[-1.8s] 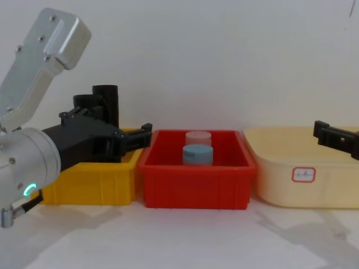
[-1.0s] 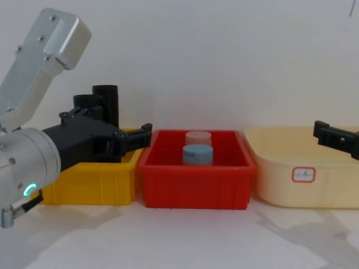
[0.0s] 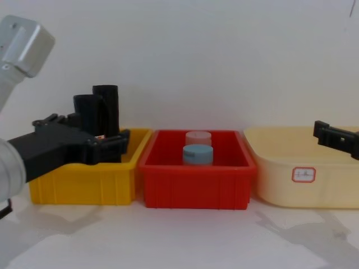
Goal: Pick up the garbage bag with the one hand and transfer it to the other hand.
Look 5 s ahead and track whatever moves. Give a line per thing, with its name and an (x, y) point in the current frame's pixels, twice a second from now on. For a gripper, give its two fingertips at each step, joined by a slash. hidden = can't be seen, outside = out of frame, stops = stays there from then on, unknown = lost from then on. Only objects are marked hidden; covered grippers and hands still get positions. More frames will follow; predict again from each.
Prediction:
black garbage bag roll: (92, 143) (92, 143) (92, 143) (92, 143) (92, 143) (92, 143) (92, 132) (92, 118) (93, 103) (130, 84) (177, 64)
robot's left gripper: (81, 116)/(127, 134) (54, 117)/(99, 133) (37, 115)/(82, 130) (42, 120)/(83, 135) (52, 119)/(91, 133) (63, 114)/(101, 126) (71, 112)/(108, 122) (81, 111)/(105, 116) (84, 80)/(103, 85) (101, 17)/(120, 21) outside

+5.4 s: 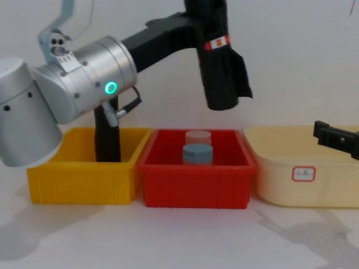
black garbage bag roll: (215, 48) (240, 59) (257, 67) (260, 70) stops
robot's left gripper: (204, 9)/(222, 9) (234, 25)/(252, 25) (247, 33)/(265, 33) (250, 35)/(268, 35) stops
robot's right gripper: (315, 128)/outside (315, 128)/outside (313, 127)/outside (291, 125)/(339, 106) (255, 120)/(297, 92) (246, 111)/(285, 82) (241, 111)/(279, 83) (232, 118)/(267, 90) (234, 115)/(269, 89) (235, 106)/(261, 89) (240, 100)/(259, 88)

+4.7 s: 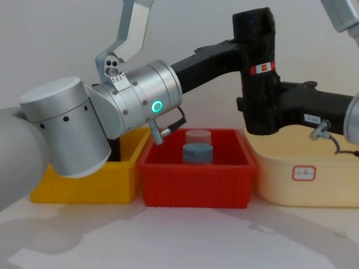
black garbage bag roll: (259, 71) (260, 68) (262, 58) (275, 53) (289, 48) (302, 43) hidden hidden hidden hidden hidden
robot's left gripper: (251, 36)/(270, 36) (251, 36)/(271, 35) (242, 36)/(281, 35) (241, 36)/(282, 35) (241, 36)/(282, 35) (241, 36)/(282, 35) (241, 36)/(282, 35) (241, 36)/(282, 35) (241, 36)/(282, 35) (235, 35)/(277, 34) (191, 25)/(234, 27)
robot's right gripper: (238, 103)/(258, 90) (241, 97)/(260, 84) (243, 87)/(262, 75) (240, 84)/(259, 72) (245, 80)/(264, 68) (283, 74)/(302, 62) (340, 83)/(358, 72) outside outside (324, 45)/(357, 20) (258, 59)/(287, 33)

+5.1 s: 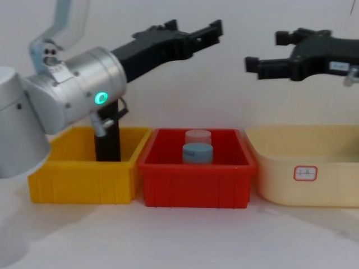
toothpick jar with blue lid: (197, 170) (197, 170) (197, 170) (197, 170) (197, 170) (198, 170) (200, 169) (205, 161) (225, 129) (274, 95) (323, 110)
robot's left gripper: (177, 22)/(220, 25) (105, 16)/(150, 23) (20, 19)/(70, 30) outside/(29, 34) outside/(16, 34) outside/(13, 35) stops
robot's right gripper: (246, 63)/(275, 37) (203, 83)/(229, 58) (181, 100)/(207, 81) (183, 116)/(208, 102) (183, 140)/(208, 124) (183, 157)/(207, 139) (188, 156)/(211, 141) (193, 150)/(210, 140) (210, 113)/(227, 105) (272, 68)/(291, 61) (314, 92)/(333, 84)

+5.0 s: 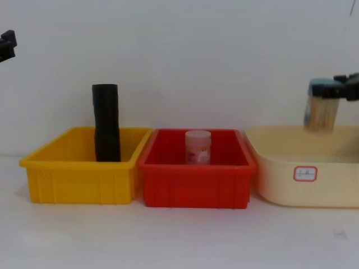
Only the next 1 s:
toothpick jar with blue lid: (322, 106) (335, 163) (332, 164)
robot's right gripper: (313, 89)/(332, 80) (315, 111)/(343, 98) (311, 83)/(342, 70)

